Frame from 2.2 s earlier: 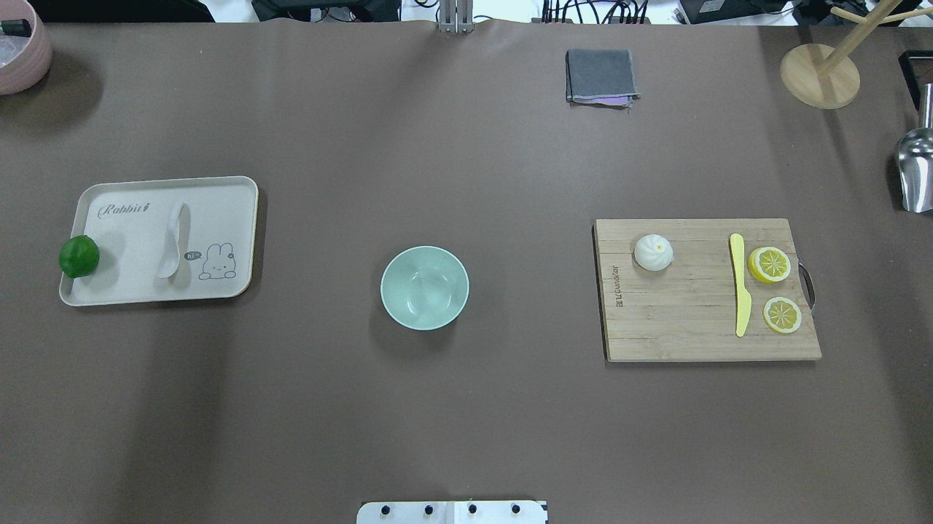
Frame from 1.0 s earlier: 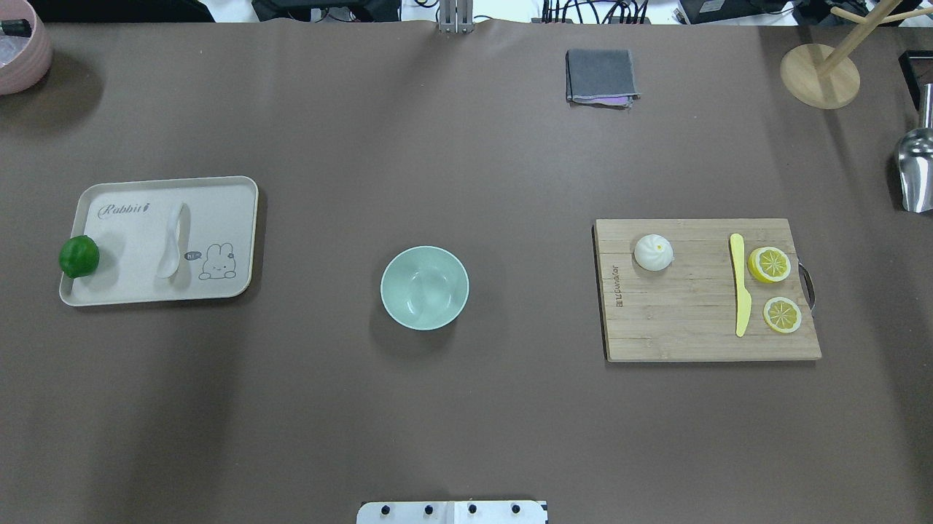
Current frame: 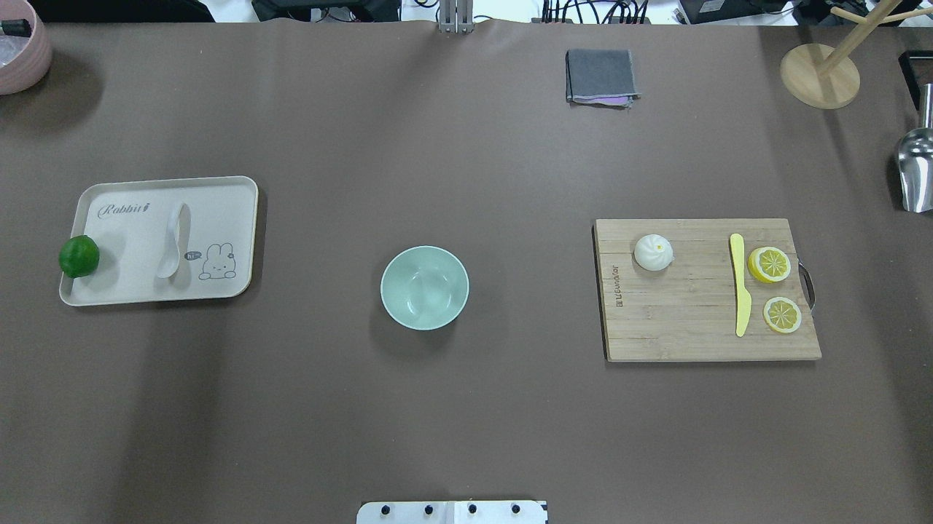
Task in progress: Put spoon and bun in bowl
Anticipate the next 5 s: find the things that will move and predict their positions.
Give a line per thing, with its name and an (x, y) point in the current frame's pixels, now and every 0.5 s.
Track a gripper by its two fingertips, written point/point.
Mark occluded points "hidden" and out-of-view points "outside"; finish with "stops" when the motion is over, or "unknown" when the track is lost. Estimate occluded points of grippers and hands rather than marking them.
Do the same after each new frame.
white ceramic spoon: (171, 242) (171, 242) (171, 242) (171, 242) (171, 242) (171, 242) (171, 242) (174, 240) (207, 224) (267, 213) (336, 236)
robot's left gripper: outside outside outside outside (23, 214)/(80, 209) (129, 225)/(177, 221) (156, 234)/(195, 232) (175, 234)/(181, 234) (198, 224)/(202, 223) (289, 207)/(293, 206) (382, 243)/(386, 242)
robot's right gripper: outside outside outside outside (922, 217)/outside (869, 223)/(913, 220) (857, 226)/(902, 223) (855, 227)/(899, 224) (852, 223)/(897, 220) (804, 225)/(852, 220) (721, 242)/(768, 235)

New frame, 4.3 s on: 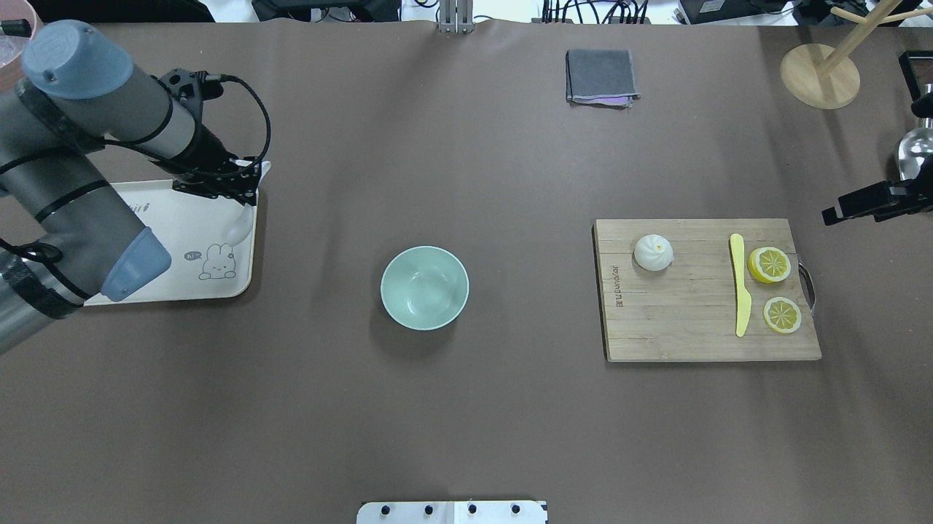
white ceramic spoon: (245, 205) (314, 228) (383, 251) (421, 267) stops
white steamed bun: (653, 252) (653, 252) (653, 252) (653, 252) (653, 253) (616, 254) (546, 256) (475, 258) (430, 291) (421, 308) (424, 310)
robot's left gripper: (250, 204)/(254, 204) (362, 232)/(366, 231) (405, 256)/(409, 255) (418, 258)/(422, 257) (414, 259)/(428, 256) (391, 259)/(443, 248) (344, 243)/(397, 233) (184, 220)/(237, 220) (126, 211)/(179, 213) (126, 210)/(178, 213) (72, 186)/(127, 191)
robot's right gripper: (827, 219)/(874, 215) (745, 238)/(793, 231) (686, 251)/(732, 242) (652, 259)/(698, 250) (640, 249)/(681, 242) (647, 247)/(659, 245) (606, 238)/(615, 238) (476, 246)/(484, 247) (417, 261)/(435, 263) (452, 258)/(502, 265) (589, 227)/(645, 232)

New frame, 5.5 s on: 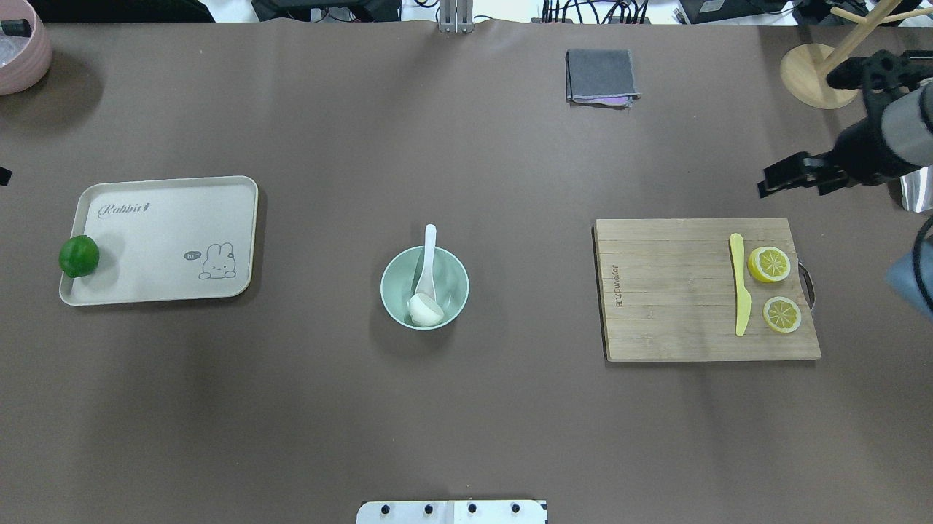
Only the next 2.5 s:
robot's left gripper: outside/(7, 180) outside outside outside outside outside
robot's right gripper: (760, 192)/(815, 189) outside outside outside outside outside

